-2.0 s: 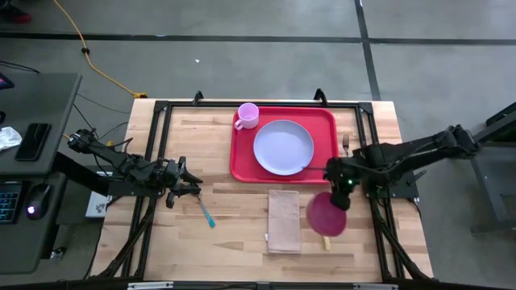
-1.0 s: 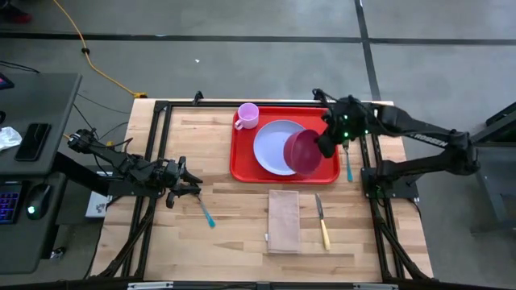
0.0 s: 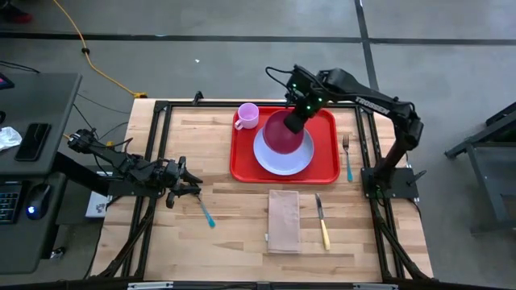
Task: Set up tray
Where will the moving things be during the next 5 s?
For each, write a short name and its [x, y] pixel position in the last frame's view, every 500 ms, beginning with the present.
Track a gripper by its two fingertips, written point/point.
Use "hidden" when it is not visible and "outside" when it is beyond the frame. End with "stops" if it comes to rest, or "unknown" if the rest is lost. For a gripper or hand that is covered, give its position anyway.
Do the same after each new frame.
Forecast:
magenta bowl: [283, 131] [287, 131] [286, 133] [285, 139] [285, 141] stops
robot's right gripper: [294, 120]/[294, 120] [298, 119]/[299, 119] [297, 124]/[297, 124] [296, 131]/[296, 131] [297, 133]/[297, 133] [296, 133]/[296, 133] [296, 133]/[296, 133] [295, 134]/[295, 134] stops

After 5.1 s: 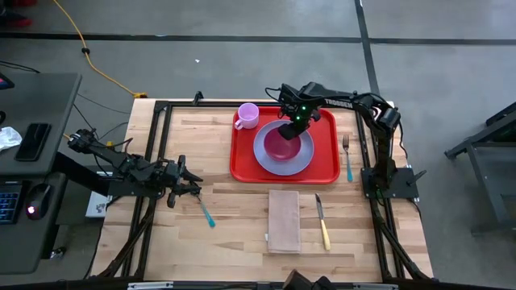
robot's right gripper: [293, 138]/[294, 136] [291, 137]/[294, 135] [295, 126]/[298, 124] [299, 140]/[302, 137] [296, 170]/[298, 166] [294, 182]/[296, 178] [290, 195]/[291, 191] [296, 201]/[300, 193] [291, 198]/[294, 191] [288, 198]/[290, 190] [286, 199]/[288, 191]

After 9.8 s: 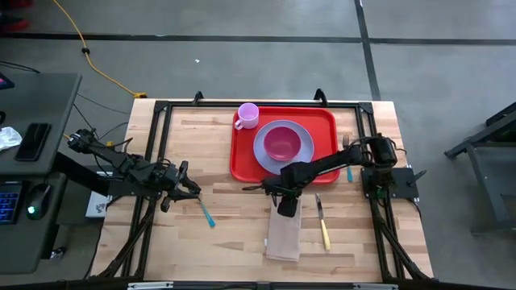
folded pale pink napkin: [284, 228] [285, 226] [287, 227] [291, 223] [298, 212] [305, 199] [312, 182] [317, 171] [321, 162] [325, 154] [324, 153]
robot's right gripper: [291, 205]/[293, 199] [293, 203]/[293, 200] [295, 203]/[295, 203] [302, 200]/[302, 200] [311, 190]/[311, 190] [318, 173]/[318, 173] [322, 156]/[322, 156] [328, 143]/[328, 143] [331, 134]/[331, 134] [331, 130]/[331, 130] [327, 130]/[327, 130]

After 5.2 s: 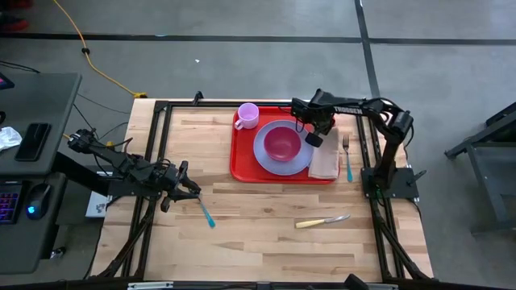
robot's right gripper: [328, 130]/[328, 130] [332, 136]/[332, 136] [321, 133]/[321, 133] [323, 130]/[323, 130] [321, 130]/[321, 130] [320, 130]/[320, 130] [320, 131]/[322, 128] [320, 131]/[323, 127] [321, 129]/[323, 125] [325, 115]/[328, 111] [338, 121]/[342, 118]

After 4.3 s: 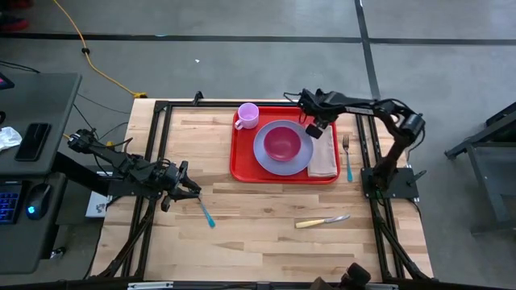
robot's right gripper: [323, 121]/[326, 118] [329, 114]/[333, 112] [347, 132]/[352, 129] [352, 143]/[357, 141] [347, 154]/[352, 152] [346, 158]/[350, 157] [344, 156]/[349, 155] [342, 154]/[344, 153] [342, 154]/[346, 153] [344, 156]/[349, 155] [344, 159]/[349, 158]

